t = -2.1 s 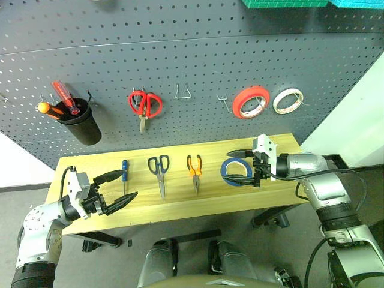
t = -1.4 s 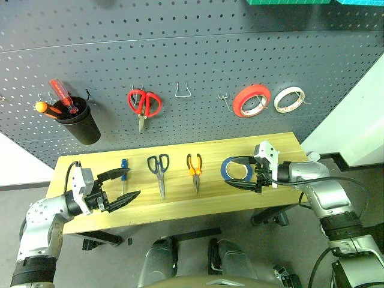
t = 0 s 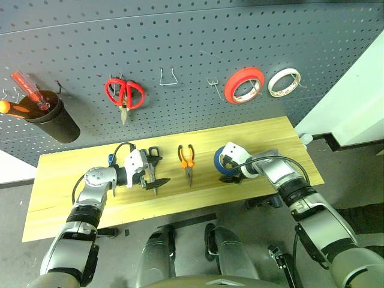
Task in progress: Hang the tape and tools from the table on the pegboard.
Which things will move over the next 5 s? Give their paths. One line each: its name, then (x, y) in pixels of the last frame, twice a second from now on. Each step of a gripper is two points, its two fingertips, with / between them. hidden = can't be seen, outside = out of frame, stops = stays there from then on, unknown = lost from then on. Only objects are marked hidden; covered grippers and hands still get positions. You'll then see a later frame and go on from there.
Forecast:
blue tape roll: (229, 161) (227, 161) (224, 160) (207, 130) (205, 118) (204, 107) (205, 106) (206, 109) (206, 109) (209, 100) (214, 87)
orange and black pliers: (187, 163) (187, 163) (187, 163) (185, 165) (184, 168) (183, 172) (184, 173) (185, 174) (184, 174) (185, 168) (186, 160)
blue-handled scissors: (151, 167) (150, 166) (150, 166) (148, 169) (147, 172) (147, 175) (149, 176) (150, 177) (149, 177) (149, 171) (148, 163)
blue screwdriver: (112, 171) (112, 171) (112, 171) (110, 174) (110, 178) (110, 182) (112, 181) (114, 181) (113, 182) (112, 176) (110, 168)
left gripper: (163, 158)/(170, 179) (163, 158)/(170, 180) (163, 157)/(170, 179) (158, 143)/(167, 165) (153, 134)/(163, 158) (147, 124)/(159, 150) (141, 116)/(154, 141) (138, 119)/(151, 143) (131, 143)/(144, 166) (128, 154)/(140, 175) (127, 157)/(140, 177)
right gripper: (221, 162)/(219, 179) (221, 167)/(219, 178) (220, 168)/(219, 173) (201, 141)/(196, 150) (200, 130)/(195, 137) (198, 119)/(193, 124) (200, 115)/(194, 122) (204, 116)/(189, 129) (206, 141)/(189, 156) (199, 146)/(183, 156) (195, 147)/(181, 155)

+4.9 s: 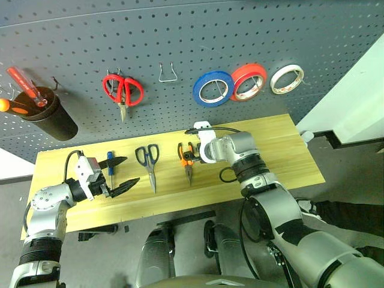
blue tape roll: (214, 89) (215, 80) (215, 79) (215, 79) (215, 80) (215, 83) (209, 97) (203, 106) (208, 107) hidden (215, 109)
orange and black pliers: (187, 161) (185, 157) (184, 157) (183, 155) (183, 153) (190, 138) (188, 95) (180, 42) (164, 43) (158, 47) (163, 60)
blue-handled scissors: (149, 164) (147, 160) (146, 159) (146, 159) (146, 159) (146, 161) (148, 170) (146, 175) (149, 174) (150, 174) (152, 174)
blue screwdriver: (111, 169) (108, 164) (106, 164) (106, 164) (106, 164) (107, 165) (110, 174) (109, 181) (112, 178) (114, 178) (117, 177)
left gripper: (127, 158)/(140, 178) (127, 153)/(139, 172) (127, 158)/(139, 178) (127, 156)/(138, 176) (128, 152)/(140, 172) (130, 151)/(141, 173) (127, 140)/(140, 161) (131, 128)/(142, 152) (115, 109)/(129, 133) (100, 106)/(118, 127) (96, 105)/(116, 126)
right gripper: (197, 147)/(183, 155) (190, 147)/(175, 154) (185, 151)/(174, 155) (186, 152)/(177, 157) (187, 152)/(179, 157) (194, 140)/(186, 145) (193, 99)/(183, 107) (183, 50)/(171, 52) (169, 50)/(156, 51) (163, 54)/(151, 56) (169, 67)/(158, 69)

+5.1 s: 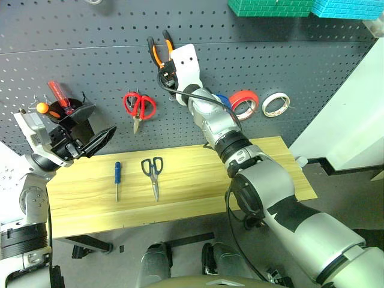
orange and black pliers: (164, 63) (166, 79) (173, 87) (174, 88) (174, 88) (174, 87) stops
left gripper: (96, 105)/(116, 126) (98, 106)/(119, 127) (101, 107)/(121, 128) (105, 114)/(124, 134) (110, 141)/(129, 155) (114, 162)/(137, 168) (123, 174)/(148, 176) (138, 175)/(159, 179) (143, 176)/(159, 180) (145, 177)/(155, 180) (145, 179)/(150, 180)
right gripper: (170, 70)/(160, 73) (172, 85)/(162, 88) (184, 69)/(159, 76) (203, 64)/(177, 71) (209, 119)/(192, 136) (210, 137)/(204, 159) (216, 139)/(216, 165) (220, 136)/(222, 162) (223, 135)/(225, 161) (222, 138)/(224, 163) (219, 140)/(221, 165)

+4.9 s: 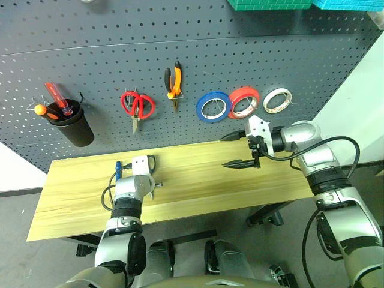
blue-handled scissors: (147, 173) (145, 175) (150, 169) (144, 157) (128, 142) (111, 130) (124, 132) (134, 126) (136, 119) (136, 116) (139, 116)
left gripper: (146, 178)/(151, 179) (142, 181)/(147, 182) (143, 178)/(148, 181) (138, 170)/(142, 174) (125, 158)/(130, 162) (111, 146)/(117, 151) (122, 147)/(128, 151) (130, 139)/(135, 143) (130, 130)/(141, 135) (128, 124)/(148, 132) (118, 136)/(142, 142)
right gripper: (220, 140)/(221, 165) (218, 141)/(220, 166) (217, 136)/(220, 162) (219, 127)/(221, 153) (218, 115)/(219, 143) (216, 107)/(218, 136) (216, 106)/(217, 134) (218, 106)/(218, 135) (219, 107)/(218, 136) (221, 109)/(219, 138) (215, 121)/(214, 148)

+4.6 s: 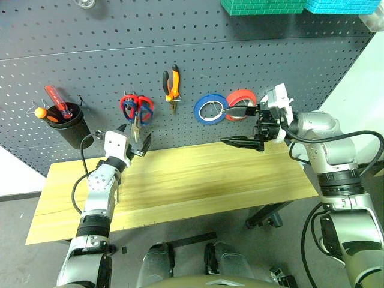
blue tape roll: (211, 109) (215, 107) (219, 104) (223, 99) (225, 96) (226, 92) (225, 95) (225, 98) (224, 102) (222, 110) (222, 112)
orange and black pliers: (172, 88) (176, 85) (179, 81) (182, 75) (182, 70) (182, 66) (183, 69) (184, 72) (184, 77) (184, 87) (185, 91)
blue-handled scissors: (137, 118) (139, 115) (142, 112) (143, 107) (141, 103) (140, 100) (142, 103) (143, 105) (145, 108) (148, 114) (149, 118)
blue screwdriver: (118, 179) (120, 176) (122, 172) (122, 168) (119, 166) (115, 166) (120, 158) (125, 150) (127, 136) (110, 91) (74, 46)
left gripper: (127, 124)/(151, 133) (116, 139)/(140, 145) (105, 154)/(130, 157) (101, 165)/(124, 166) (106, 163)/(121, 164) (110, 163)/(118, 163) (117, 155)/(124, 157) (123, 148)/(130, 151) (125, 134)/(132, 138) (107, 92)/(117, 96) (68, 47)/(84, 50)
right gripper: (221, 111)/(220, 140) (213, 123)/(212, 150) (204, 135)/(204, 161) (198, 144)/(199, 167) (199, 144)/(198, 167) (200, 145)/(199, 167) (205, 134)/(204, 158) (210, 124)/(208, 148) (214, 112)/(213, 137) (213, 97)/(212, 123) (211, 88)/(210, 117)

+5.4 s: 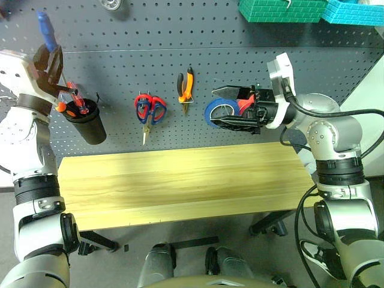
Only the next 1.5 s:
blue screwdriver: (52, 44) (61, 71) (86, 105) (91, 111)
left gripper: (46, 44)/(61, 46) (52, 67)/(67, 68) (52, 72)/(84, 79) (73, 102)/(101, 117)
right gripper: (211, 92)/(210, 119) (214, 99)/(212, 127) (216, 100)/(213, 128) (224, 113)/(220, 139)

